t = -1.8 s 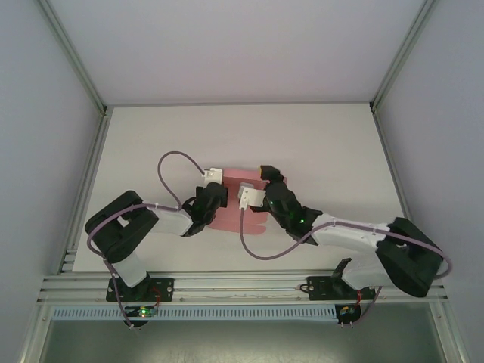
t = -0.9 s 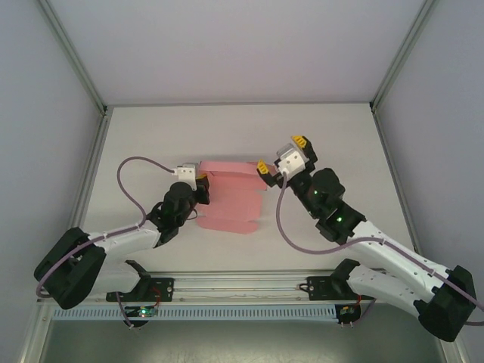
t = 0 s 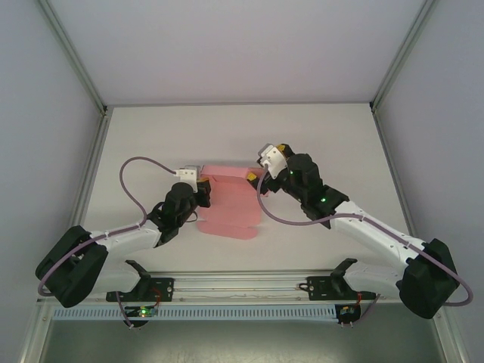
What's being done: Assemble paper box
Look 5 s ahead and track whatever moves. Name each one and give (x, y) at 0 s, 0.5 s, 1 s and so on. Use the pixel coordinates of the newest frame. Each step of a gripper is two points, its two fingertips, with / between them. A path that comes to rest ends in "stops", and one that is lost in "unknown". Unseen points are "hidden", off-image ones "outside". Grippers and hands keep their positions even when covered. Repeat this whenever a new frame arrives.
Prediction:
pink paper box: (232, 200) (233, 199) (234, 196) (235, 190) (237, 186) (239, 181) (240, 181) (241, 183) stops
robot's left gripper: (207, 178)/(208, 178) (210, 180)/(211, 180) (215, 176)/(215, 176) (213, 173)/(213, 173) (209, 168)/(210, 168) (209, 165)/(209, 165) (211, 166)/(211, 166) stops
robot's right gripper: (250, 172)/(272, 150) (241, 172)/(261, 151) (237, 166)/(261, 147) (242, 163)/(269, 148) (256, 164)/(284, 152) (272, 171)/(300, 161) (276, 175)/(303, 168) (274, 171)/(301, 163) (261, 176)/(285, 165) (258, 173)/(281, 163) (260, 169)/(286, 160)

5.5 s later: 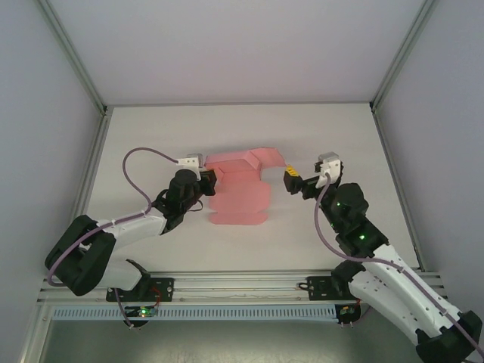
pink paper box: (242, 185) (242, 190) (240, 195) (238, 196) (236, 196) (235, 196) (235, 195) (236, 191) (240, 183) (244, 180) (246, 180)
robot's right gripper: (289, 166)/(318, 157) (305, 158)/(334, 156) (283, 162)/(303, 152) (267, 180)/(280, 165) (257, 182)/(267, 168) (255, 182)/(265, 168) (250, 185)/(260, 170) (248, 173)/(252, 168) (257, 156)/(258, 156) (261, 149)/(261, 149) (264, 140)/(264, 140)

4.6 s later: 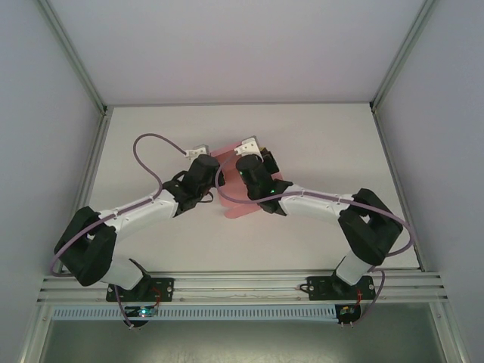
pink paper box: (245, 179) (246, 180) (248, 181) (247, 183) (245, 184) (243, 196) (230, 202) (230, 195) (232, 185) (240, 185) (238, 185)
robot's left gripper: (216, 167)/(216, 167) (216, 163)/(217, 163) (219, 170)/(219, 170) (219, 172)/(219, 172) (215, 173)/(215, 173) (218, 175)/(218, 175) (231, 173)/(232, 173) (242, 182)/(242, 182) (246, 181)/(246, 181) (257, 176)/(256, 180) (262, 171)/(259, 185)
robot's right gripper: (261, 148)/(261, 148) (264, 140)/(264, 140) (260, 148)/(260, 148) (261, 153)/(263, 152) (253, 159)/(278, 145) (266, 165)/(292, 152) (288, 179)/(315, 168) (294, 183)/(322, 174) stops

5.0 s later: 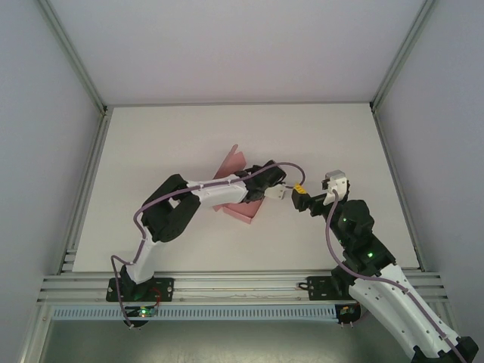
pink paper box: (238, 185) (237, 187) (237, 187) (237, 187) (237, 187) (237, 180) (243, 171) stops
robot's left gripper: (262, 171)/(258, 186) (258, 147)/(259, 173) (218, 115)/(244, 134) (160, 160)/(190, 159) (156, 167)/(186, 164) (154, 167)/(184, 163) (157, 169)/(186, 166) (167, 165)/(196, 164) (192, 156)/(216, 165) (204, 144)/(224, 158) (210, 149)/(223, 163)
robot's right gripper: (297, 184)/(325, 175) (299, 184)/(328, 176) (288, 184)/(315, 174) (251, 172)/(267, 161) (251, 180)/(260, 174) (256, 179)/(258, 177) (262, 184)/(265, 184) (263, 184)/(270, 184) (264, 161)/(290, 153) (259, 155)/(276, 139) (261, 158)/(271, 147)

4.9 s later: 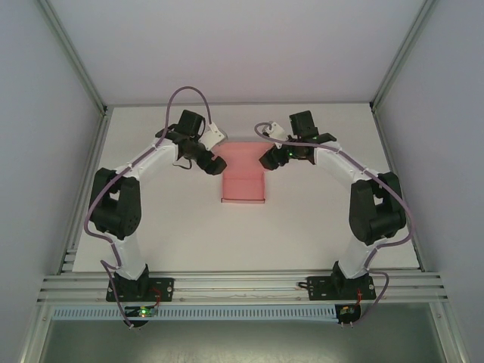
pink paper box: (244, 171) (243, 172) (243, 172) (242, 170) (243, 168) (243, 165) (241, 169) (238, 175) (238, 175) (238, 177) (238, 182)
robot's left gripper: (209, 149)/(224, 164) (216, 149)/(224, 160) (220, 155)/(222, 157) (223, 152)/(223, 152) (222, 148)/(222, 148) (222, 144)/(223, 144) (223, 147)/(224, 147) (220, 156)/(220, 156) (219, 161)/(220, 161) (219, 162)/(220, 162) (220, 173)/(221, 173)
robot's right gripper: (261, 158)/(271, 147) (263, 158)/(268, 152) (265, 157)/(265, 156) (265, 157)/(265, 157) (265, 152)/(265, 152) (263, 149)/(263, 149) (261, 152)/(261, 152) (257, 162)/(257, 162) (256, 165)/(256, 165) (256, 164)/(256, 164) (257, 174)/(257, 174)

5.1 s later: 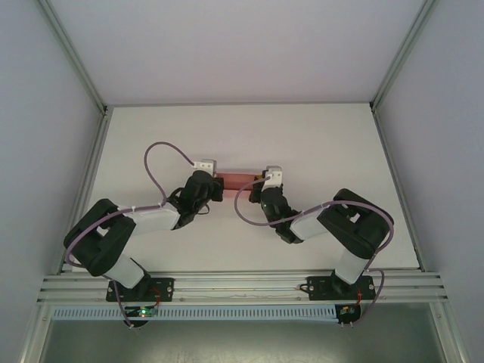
robot's left gripper: (218, 177)/(222, 178) (201, 181)/(226, 183) (186, 171)/(212, 164) (201, 180)/(223, 170) (210, 185)/(226, 175) (209, 185)/(224, 177) (209, 186)/(223, 178) (210, 186)/(224, 179) (210, 186)/(225, 179) (199, 186)/(217, 180) (210, 178)/(222, 174)
robot's right gripper: (257, 176)/(257, 176) (257, 179)/(257, 179) (254, 183)/(254, 183) (251, 184)/(252, 184) (248, 193)/(254, 191) (240, 206)/(259, 194) (243, 209)/(266, 197) (243, 179)/(265, 177) (245, 182)/(258, 183) (249, 179)/(256, 180) (251, 178)/(257, 179)

